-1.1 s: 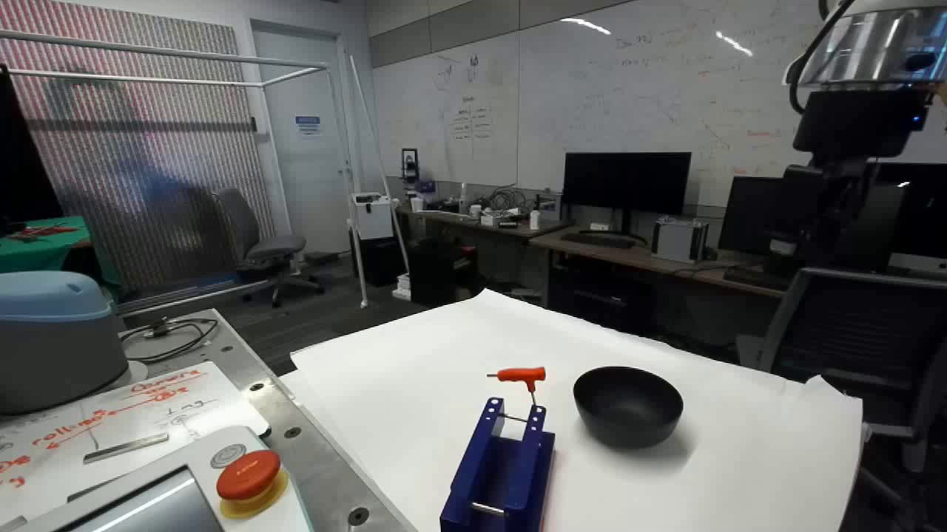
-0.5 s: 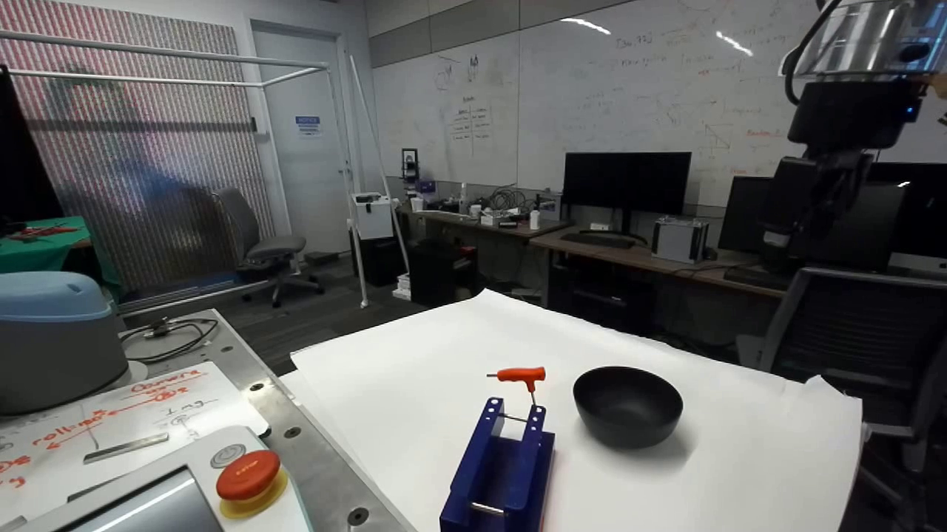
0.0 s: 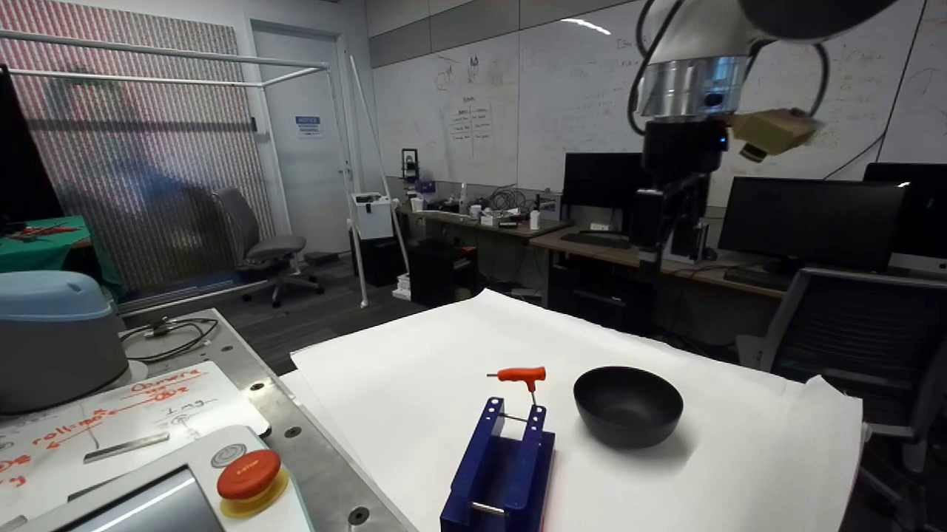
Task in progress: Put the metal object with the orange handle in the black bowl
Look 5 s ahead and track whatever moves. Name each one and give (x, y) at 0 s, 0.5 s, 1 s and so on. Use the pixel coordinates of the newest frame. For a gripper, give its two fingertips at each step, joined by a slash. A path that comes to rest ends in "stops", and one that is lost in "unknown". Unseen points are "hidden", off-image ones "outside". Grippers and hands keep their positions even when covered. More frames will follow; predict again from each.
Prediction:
orange-handled hex key: (525, 393) (525, 393) (525, 393) (525, 393) (525, 393) (527, 389) (509, 335) (528, 298) (591, 322) (610, 370) (590, 395)
gripper: (681, 255)/(653, 279) (603, 305)/(581, 331) (565, 329)/(546, 358) (542, 344)/(522, 374) (545, 361)/(528, 387) (543, 374)/(537, 382) (520, 332)/(515, 338) (537, 261)/(529, 266) (603, 314)/(594, 321) (644, 350)/(626, 363) (625, 319)/(577, 338)

